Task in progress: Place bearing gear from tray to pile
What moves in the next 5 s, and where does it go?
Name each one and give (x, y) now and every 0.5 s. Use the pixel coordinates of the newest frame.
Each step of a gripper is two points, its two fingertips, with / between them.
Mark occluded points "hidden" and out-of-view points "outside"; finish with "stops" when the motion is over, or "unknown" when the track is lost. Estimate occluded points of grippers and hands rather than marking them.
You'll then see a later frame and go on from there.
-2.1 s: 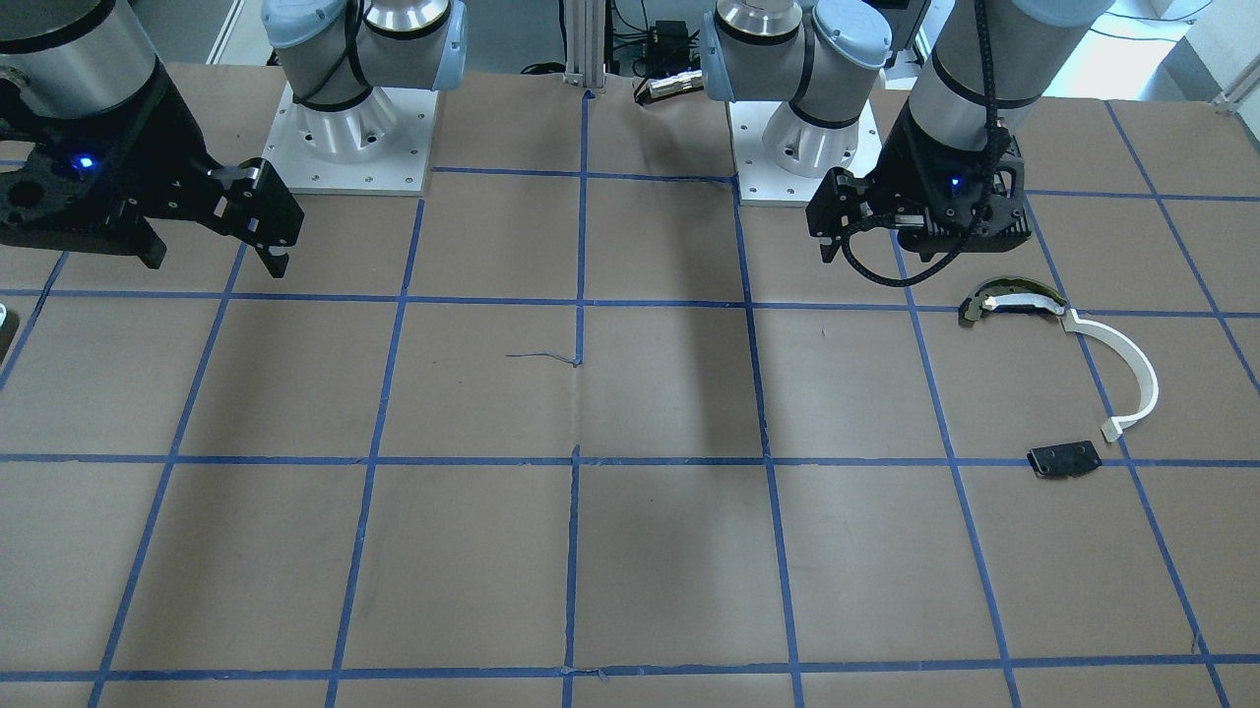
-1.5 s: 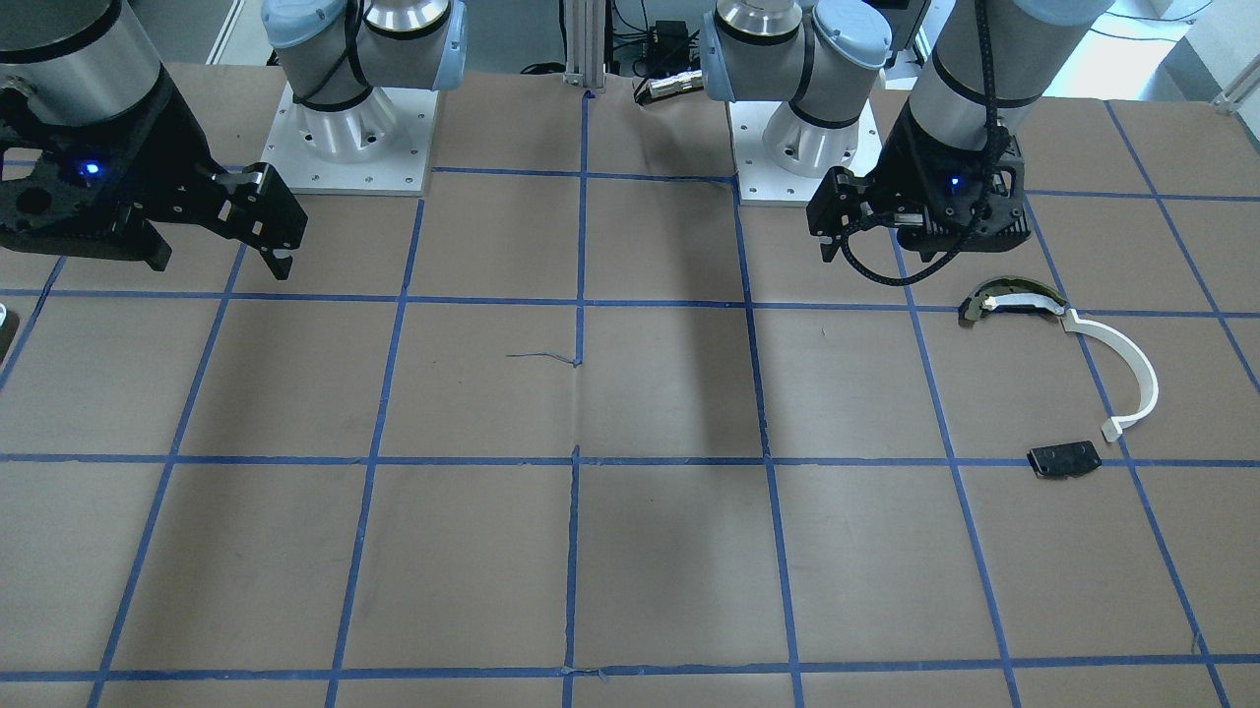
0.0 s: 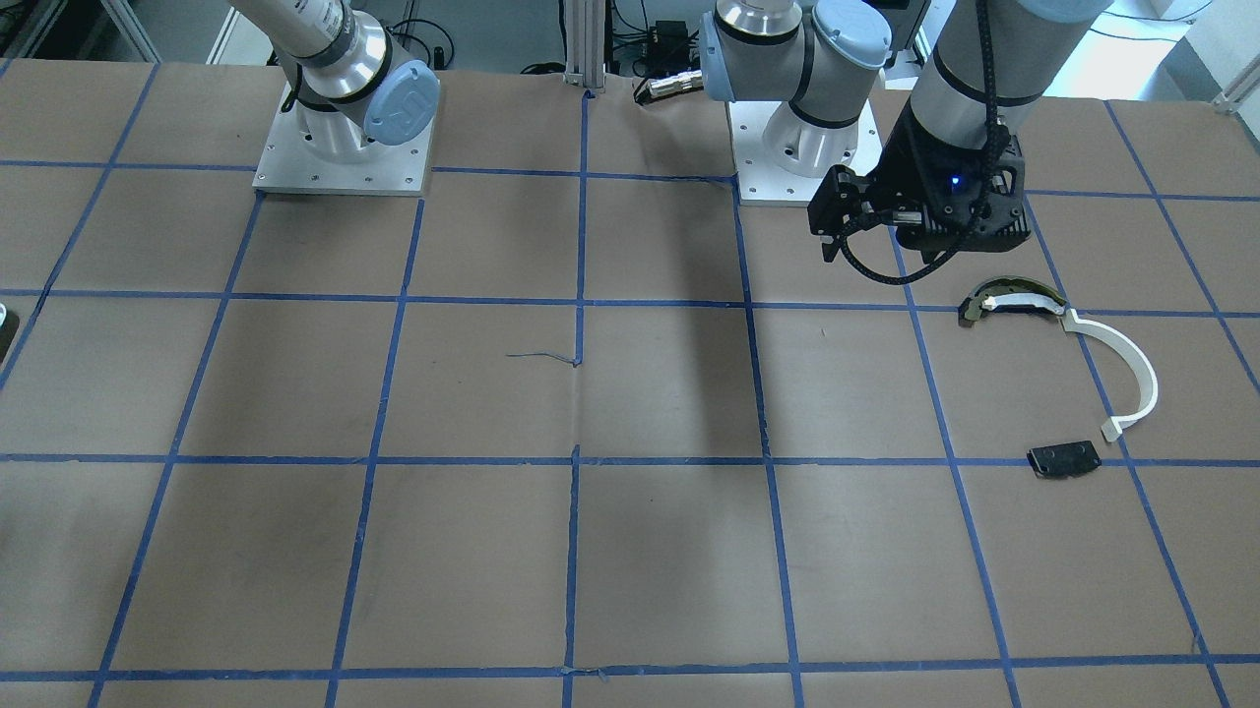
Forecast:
robot's right gripper: outside outside outside outside outside outside outside (151, 539)/(138, 537) (472, 483)/(459, 482) (624, 414)/(613, 415) (608, 428)/(583, 432)

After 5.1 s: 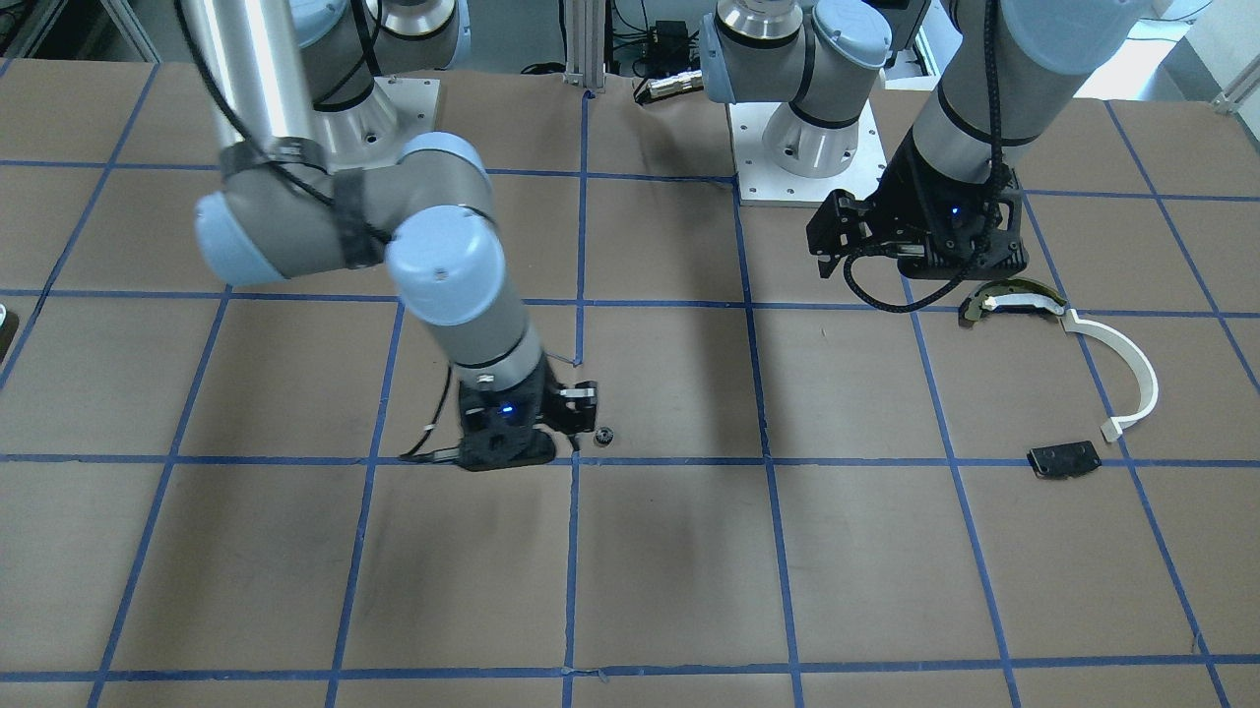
robot's left gripper: (910, 273)/(824, 272) (894, 319)/(808, 317) (770, 401)/(688, 389) (694, 440)/(621, 423) (661, 452)/(594, 432) (644, 450)/(579, 428) (631, 448)/(571, 427) (615, 445)/(587, 435) (613, 446)/(593, 438) (658, 453)/(640, 447) (834, 475)/(816, 472)
robot's right gripper: (577, 440)/(537, 446) (240, 463)/(152, 474) outside outside outside outside outside outside outside outside (276, 497)/(256, 494)

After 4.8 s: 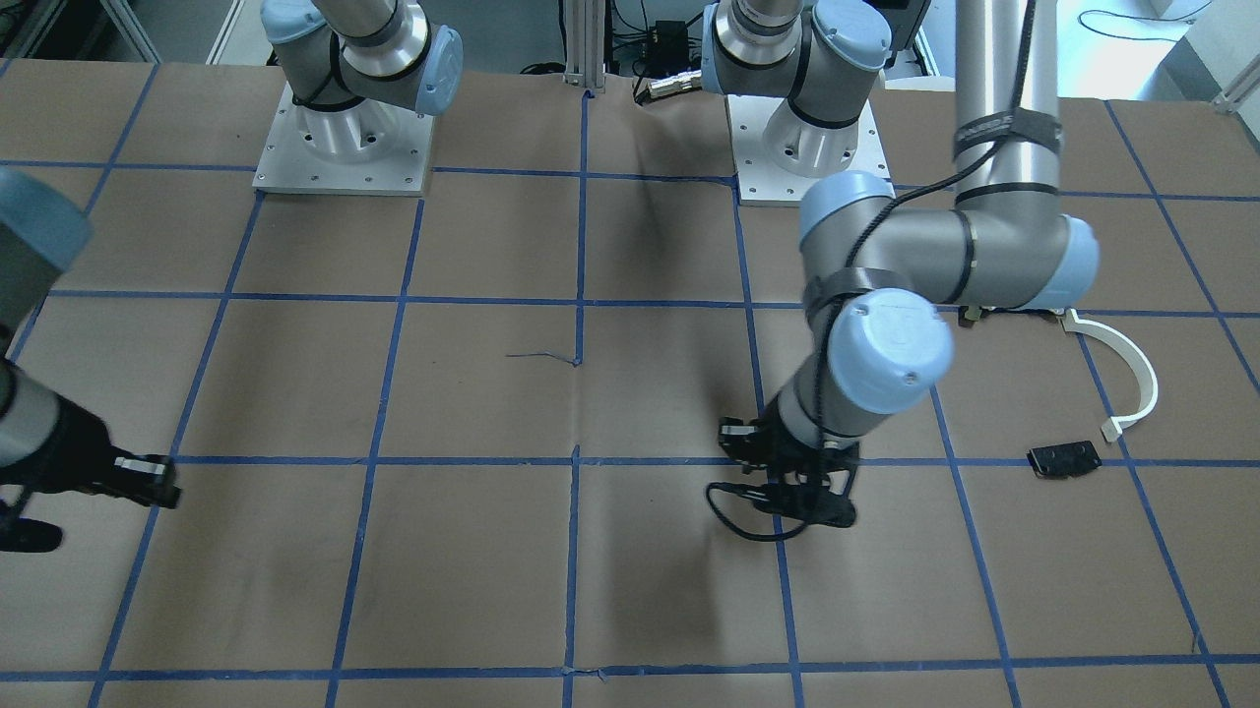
robot's left gripper: (767, 470)/(748, 466) (946, 462)/(929, 461) (1024, 414)/(1009, 415) (1060, 395)/(1046, 396) (1062, 387)/(1047, 387) (1077, 385)/(1034, 386) (1083, 387)/(1029, 388) (1066, 394)/(1028, 394) (1022, 430)/(957, 428) (849, 464)/(778, 452) (716, 458)/(647, 437)
robot's right gripper: (171, 501)/(150, 500) (496, 468)/(477, 464) (624, 435)/(605, 430) (561, 452)/(494, 439) (341, 361)/(250, 358) (326, 256)/(225, 255) (295, 259)/(189, 252) (293, 265)/(185, 258) (293, 272)/(187, 261) stops

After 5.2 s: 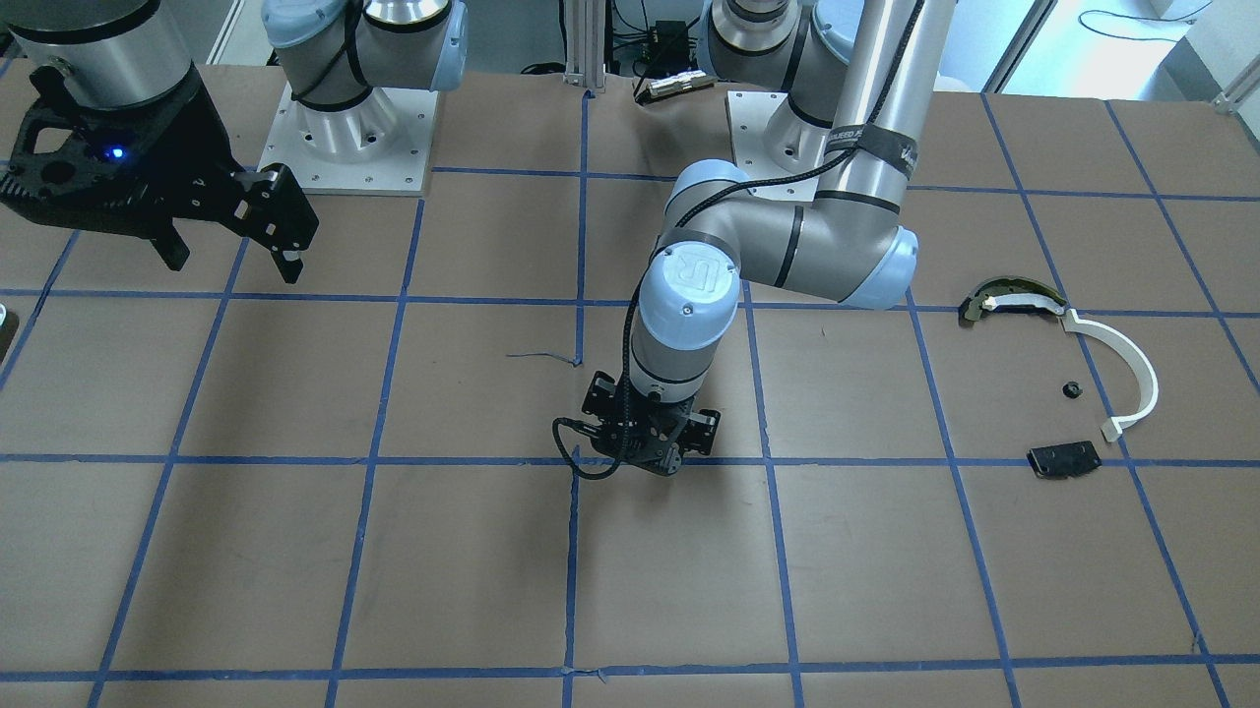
robot's left gripper: (678, 453)/(610, 429) (652, 457)/(588, 430) (651, 461)/(592, 435) (631, 456)/(610, 447) (653, 457)/(636, 451) (812, 480)/(794, 478) (1006, 454)/(990, 456) (1075, 408)/(1060, 409) (1083, 397)/(1069, 396) (1078, 397)/(1063, 396) (1087, 393)/(1055, 391)

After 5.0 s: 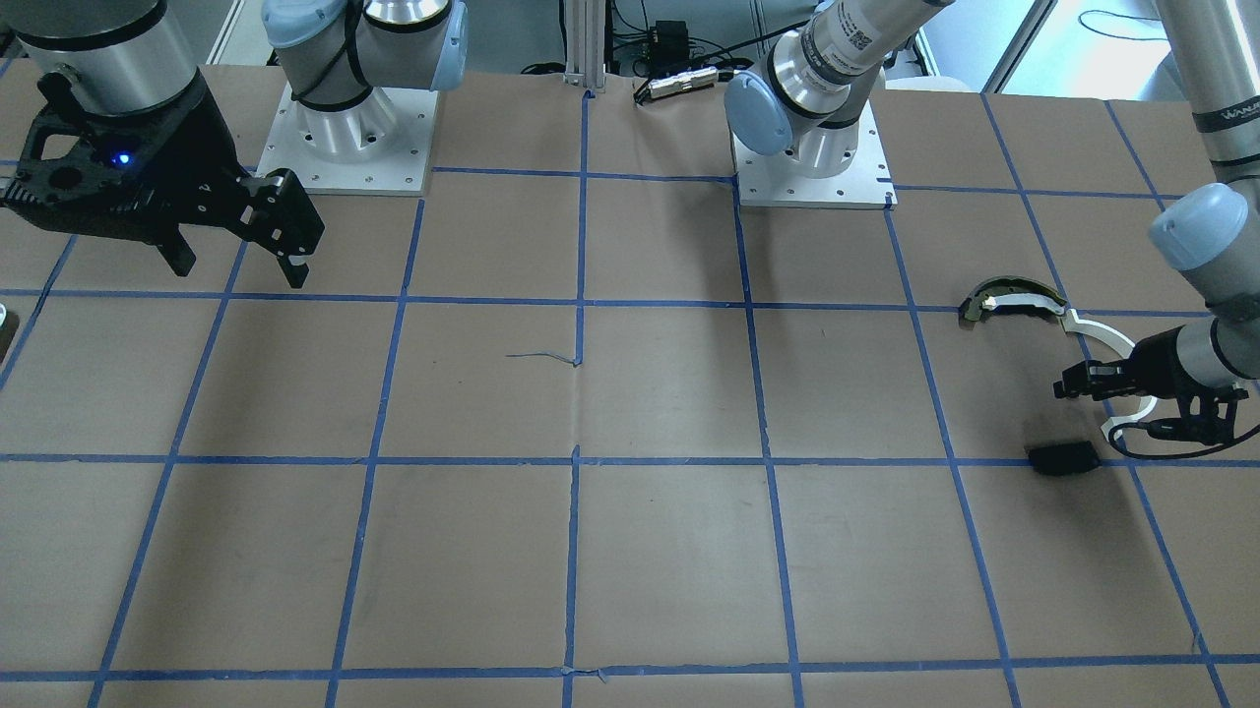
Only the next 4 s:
robot's left gripper: (1086, 393)/(1055, 392) (1095, 394)/(1049, 392) (1102, 394)/(1045, 390) (1090, 392)/(1047, 390) (1103, 391)/(1045, 386) (1071, 420)/(1002, 406) (975, 410)/(893, 399) (919, 334)/(833, 322) (911, 311)/(825, 305)

